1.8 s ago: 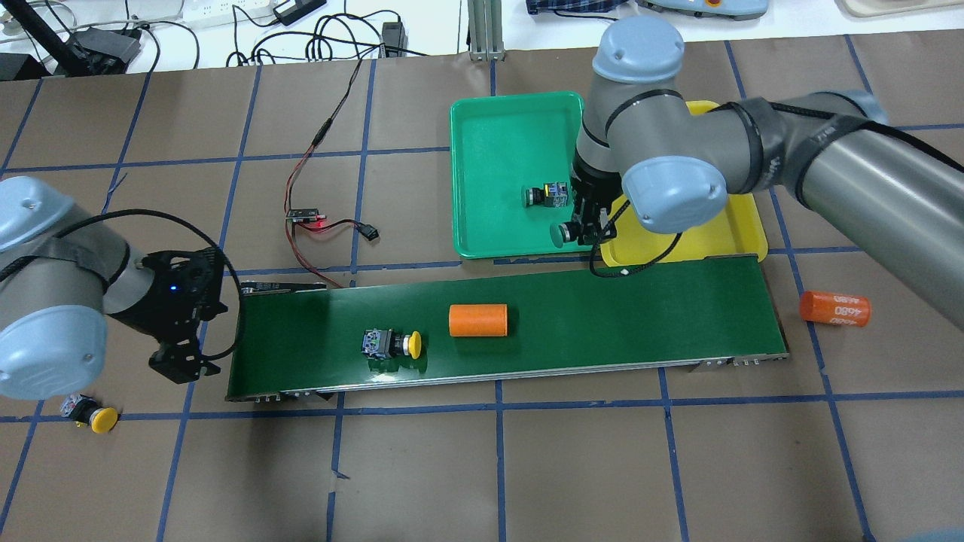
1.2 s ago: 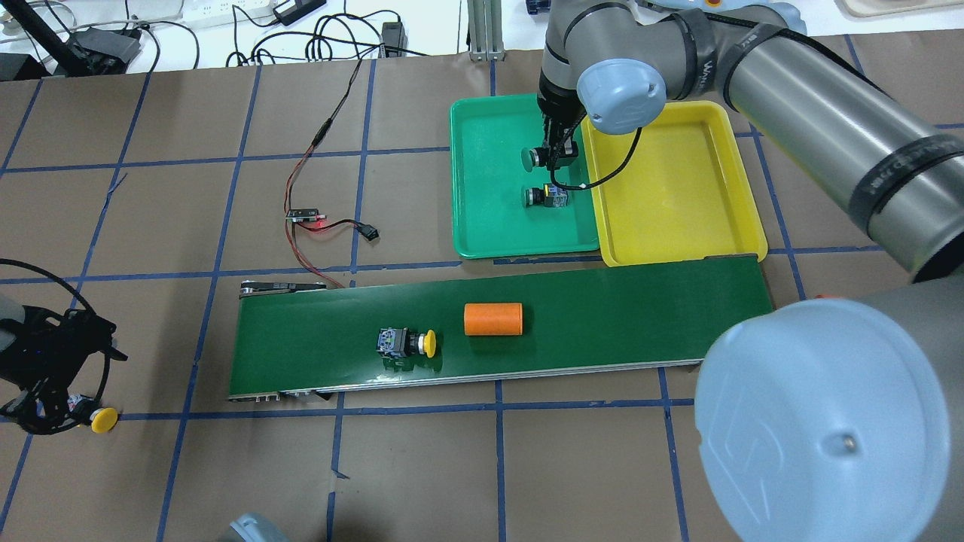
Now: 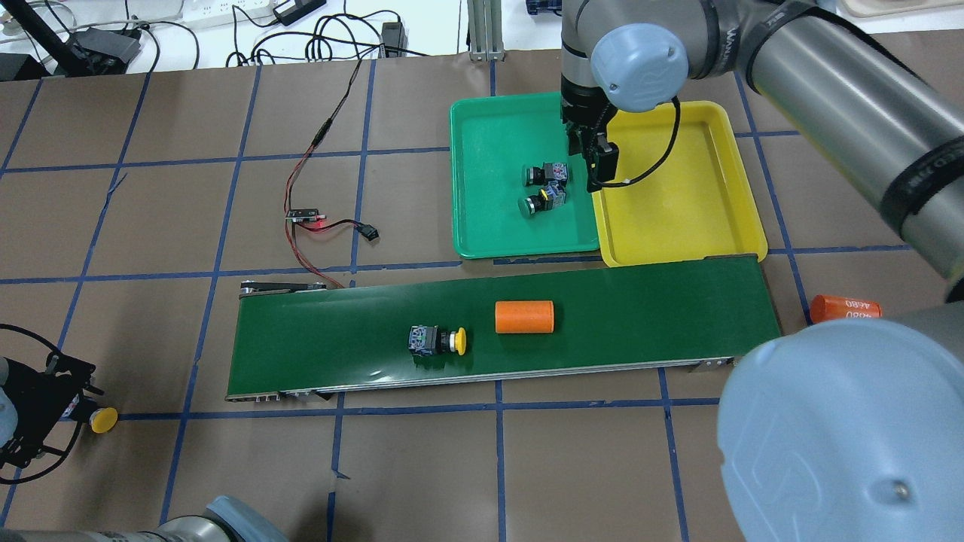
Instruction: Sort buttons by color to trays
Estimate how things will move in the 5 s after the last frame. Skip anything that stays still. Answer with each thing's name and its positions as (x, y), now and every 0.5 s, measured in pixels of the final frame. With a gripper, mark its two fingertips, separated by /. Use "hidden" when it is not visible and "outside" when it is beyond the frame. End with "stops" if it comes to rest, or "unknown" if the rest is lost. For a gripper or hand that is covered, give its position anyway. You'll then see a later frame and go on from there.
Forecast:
yellow push button: (437, 340) (449, 339) (462, 339) (473, 337) (485, 336) (497, 336) (509, 335) (521, 334) (533, 332) (546, 331) (557, 331)
yellow push button: (90, 414) (90, 414) (89, 410) (83, 392) (137, 339) (262, 319) (324, 326) (367, 329) (378, 329) (389, 328) (400, 328)
plain orange cylinder: (524, 316) (537, 316) (549, 315) (560, 313) (572, 313) (585, 312) (597, 311) (608, 310) (620, 309) (631, 308) (642, 307)
robot's left gripper: (97, 396)/(60, 451) (101, 393)/(69, 442) (93, 402)/(78, 426) (88, 387)/(76, 412) (138, 335)/(129, 360) (260, 319)/(255, 345) (340, 321)/(339, 346) (348, 302)/(345, 352) (331, 260)/(333, 317) (292, 192)/(312, 246) (272, 187)/(311, 235)
robot's right gripper: (577, 153)/(595, 188) (613, 202)/(644, 239) (614, 249)/(644, 295) (624, 271)/(651, 321) (625, 278)/(649, 329) (619, 294)/(641, 346) (623, 288)/(644, 340) stops

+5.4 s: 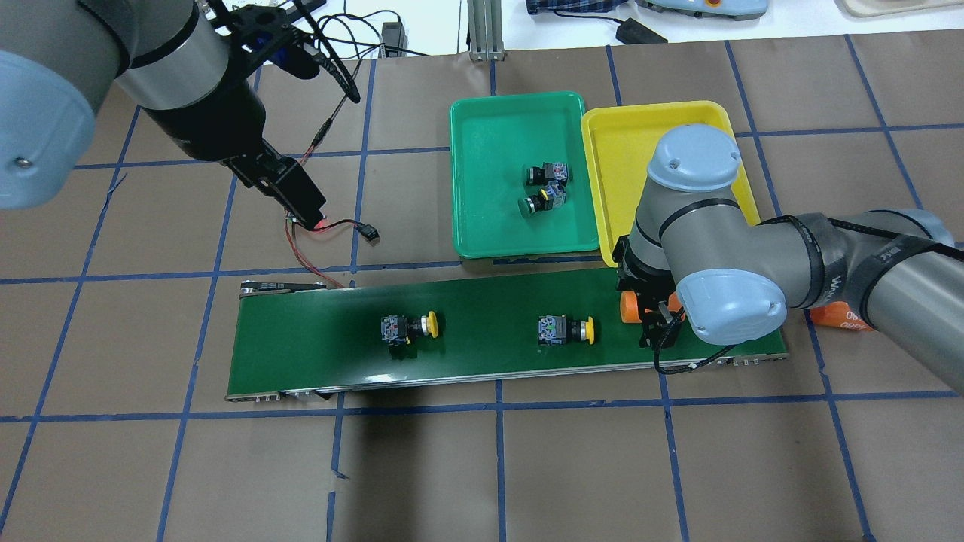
yellow push button: (566, 330) (580, 329) (593, 328) (605, 327) (618, 326) (630, 325) (635, 298) (648, 217) (661, 197) stops
yellow push button: (410, 327) (422, 326) (435, 325) (447, 324) (459, 323) (472, 322) (484, 321) (496, 321) (509, 319) (523, 318) (535, 317)
plain orange cylinder: (651, 307) (664, 306) (676, 306) hidden hidden hidden hidden (747, 306) (757, 304) (772, 303) (785, 320)
robot's left gripper: (258, 185)/(314, 222) (241, 191)/(316, 199) (216, 187)/(297, 187) (208, 193)/(291, 187) (209, 190)/(291, 183) (209, 192)/(291, 185) (215, 181)/(295, 174) (213, 177)/(293, 169) (214, 194)/(296, 188) (219, 209)/(301, 203) (223, 224)/(303, 219)
robot's right gripper: (625, 290)/(645, 342) (624, 301)/(645, 353) (623, 302)/(643, 353) (623, 303)/(644, 354) (623, 304)/(644, 355) (623, 311)/(637, 345) (627, 293)/(636, 315) (636, 211)/(645, 231) (662, 171)/(679, 197) (665, 192)/(697, 233) (657, 254)/(687, 301)

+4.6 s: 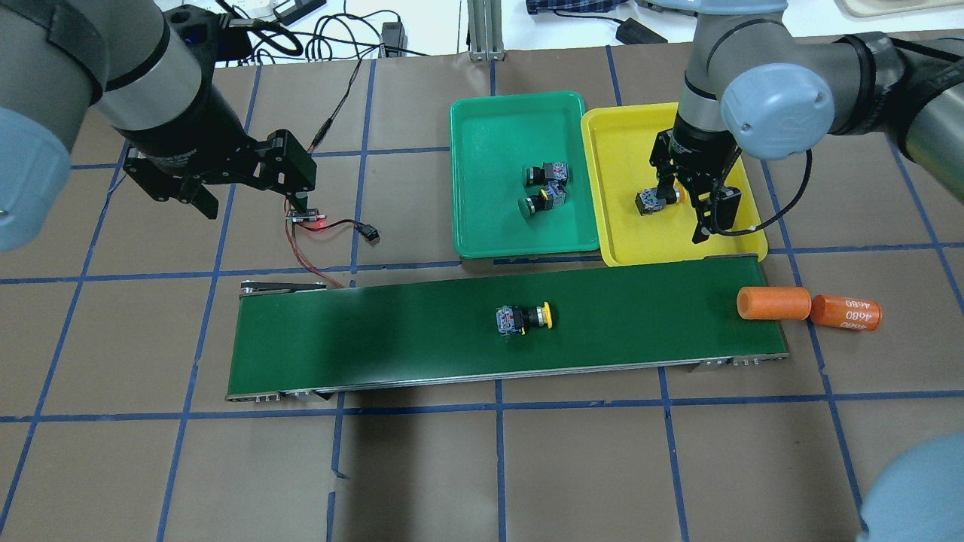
yellow push button: (524, 318) (537, 317) (549, 316) (562, 315) (575, 314) (587, 313) (599, 313) (610, 312) (622, 312) (624, 293) (630, 219)
plain orange cylinder: (774, 303) (786, 322) (798, 342) (808, 357) stops
robot's right gripper: (665, 199)/(698, 240) (655, 258)/(683, 306) (644, 275)/(668, 327) (628, 283)/(645, 336) (628, 289)/(645, 342) (630, 291)/(647, 343) (629, 294)/(647, 346) (629, 295)/(646, 347) (626, 299)/(641, 344) (627, 291)/(633, 310) (633, 210)/(640, 227)

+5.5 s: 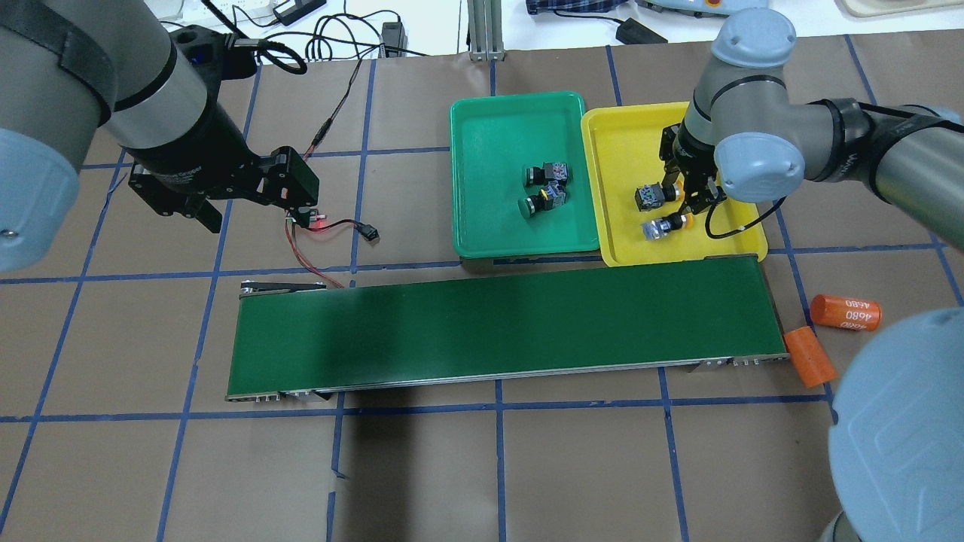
yellow push button: (669, 224) (687, 245) stops
robot's right gripper: (672, 188)/(683, 207) (675, 164)/(702, 207) (632, 163)/(674, 205) (637, 146)/(702, 176) (662, 159)/(737, 161) (660, 176)/(739, 158) stops

